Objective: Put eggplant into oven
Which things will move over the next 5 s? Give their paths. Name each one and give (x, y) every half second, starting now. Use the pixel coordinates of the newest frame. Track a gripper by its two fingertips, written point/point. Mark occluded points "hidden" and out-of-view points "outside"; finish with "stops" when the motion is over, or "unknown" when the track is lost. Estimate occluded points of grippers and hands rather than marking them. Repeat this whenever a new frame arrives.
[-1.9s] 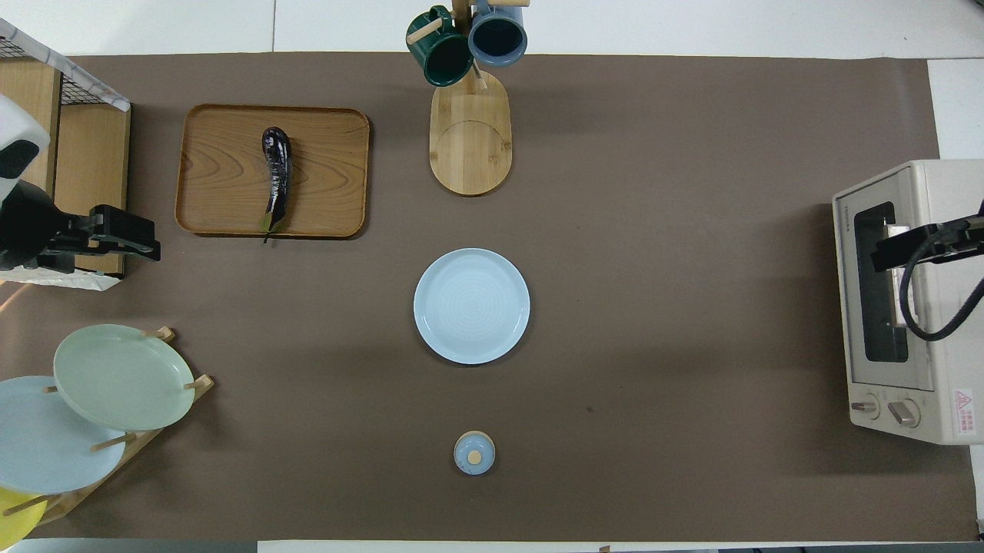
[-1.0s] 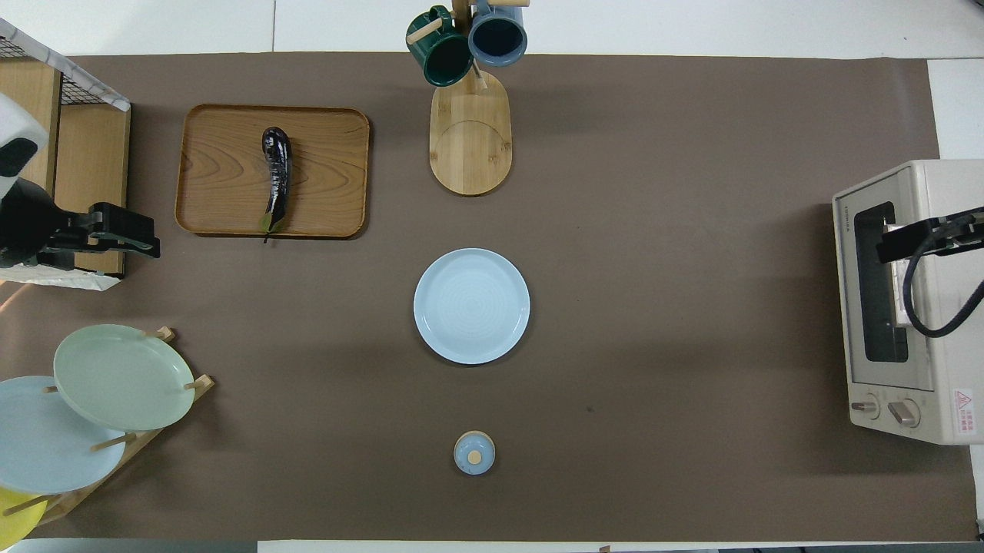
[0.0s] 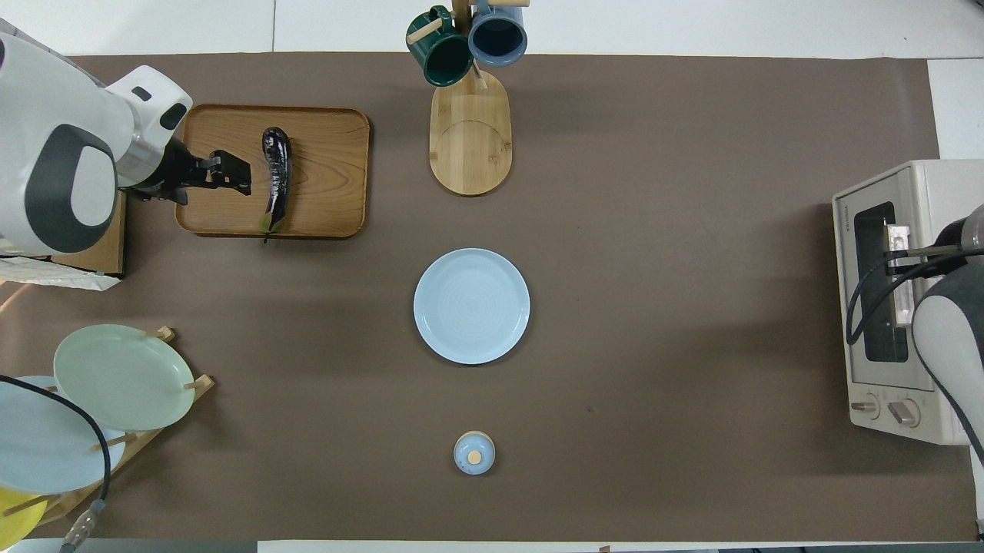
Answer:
dark purple eggplant: (277, 181) (277, 181) (277, 181) (277, 181) (282, 182) (307, 200) (403, 267) (455, 301) (463, 306) (463, 306) hidden
toaster oven door with glass window: (883, 280) (883, 280) (859, 281) (823, 284) (803, 287) stops
robot's left gripper: (240, 186)/(182, 196) (285, 175)/(233, 183) (300, 176)/(249, 178) (304, 186)/(265, 186) (288, 184)/(272, 185) (293, 194)/(274, 197) (423, 262)/(404, 265) (476, 312)/(459, 313) (479, 306)/(459, 308) (443, 264)/(385, 273) (310, 216)/(246, 228)
robot's right gripper: (909, 269)/(909, 269) (901, 272)/(901, 272) (867, 272)/(866, 273) (773, 279)/(773, 279) (748, 283)/(748, 283) (739, 285)/(739, 285) (722, 287)/(721, 287) (738, 280)/(707, 284) (738, 277)/(683, 287) (721, 275)/(666, 288) (568, 277)/(509, 295)

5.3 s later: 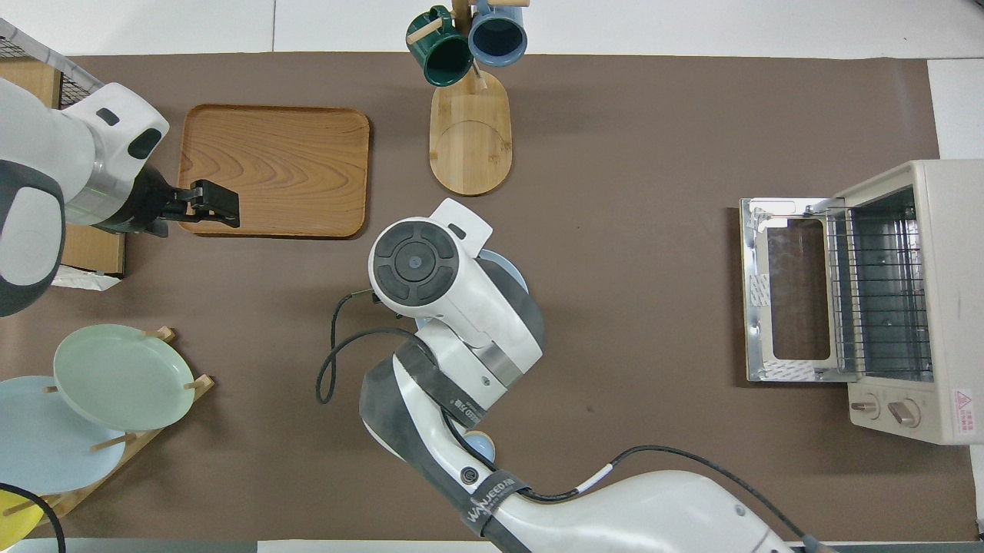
dark purple eggplant: hidden hidden (467, 306) (469, 302) (511, 280) (572, 252) hidden hidden (876, 280) (867, 287) hidden
light blue plate: (472, 306) (472, 306) (471, 306) (476, 302) (520, 283) (653, 262) (825, 274) (873, 282) (871, 285) (869, 286) hidden
robot's left gripper: (232, 216)/(166, 226) (202, 244)/(130, 254) (166, 254)/(86, 262) (158, 248)/(77, 254) (149, 246)/(67, 253) stops
robot's right gripper: (467, 280)/(408, 290) (446, 298)/(393, 310) (450, 306)/(403, 318) (428, 311)/(422, 312) (446, 303)/(444, 303) (607, 272)/(606, 273) (794, 302)/(793, 303) (834, 312)/(832, 313) (831, 317)/(828, 319) (850, 310)/(831, 321) (767, 279)/(767, 280)

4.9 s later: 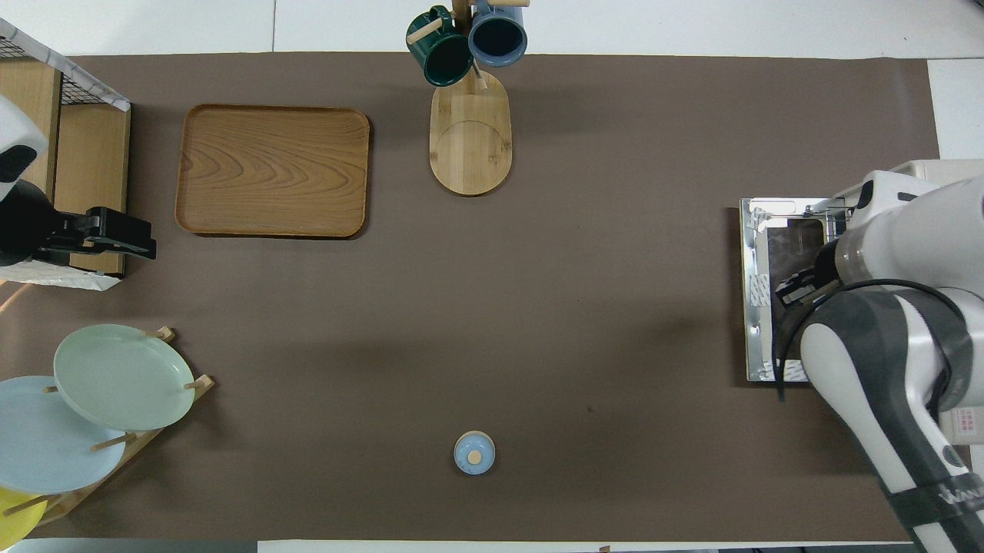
toaster oven door with glass window: (796, 289) (796, 289) (796, 289) (797, 288) (798, 287) (829, 282) (883, 280) stops
robot's right gripper: (806, 281)/(793, 289) (729, 276)/(729, 277) (725, 289)/(725, 289) (732, 295)/(732, 295) (738, 293)/(738, 293) (797, 271)/(797, 271) (895, 267)/(894, 267) (908, 261)/(892, 272) (930, 241)/(864, 281) (912, 264)/(835, 283) (925, 260)/(847, 276)

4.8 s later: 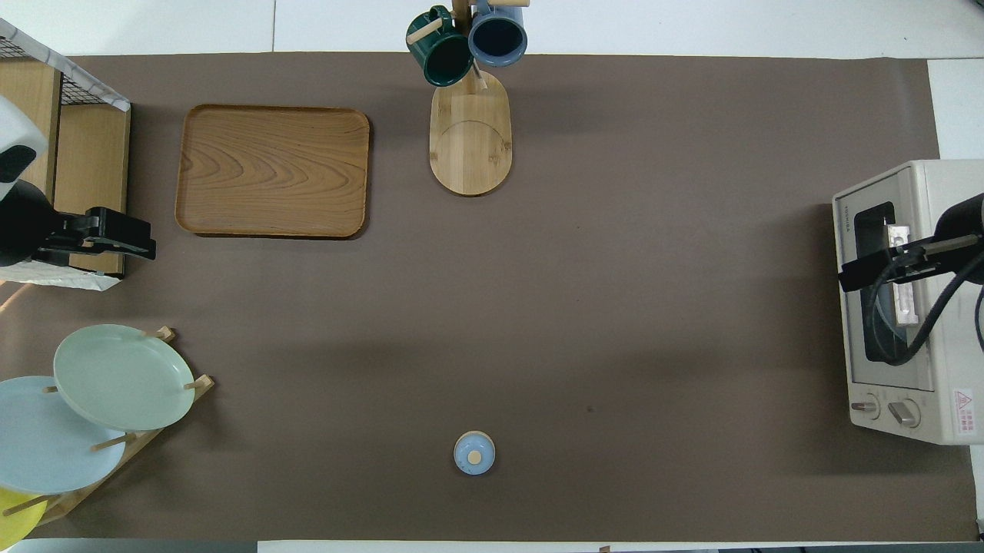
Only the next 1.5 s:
robot's right gripper: (925, 265)/(847, 281) (929, 250)/(850, 266) (940, 248)/(860, 264) (951, 248)/(871, 262)

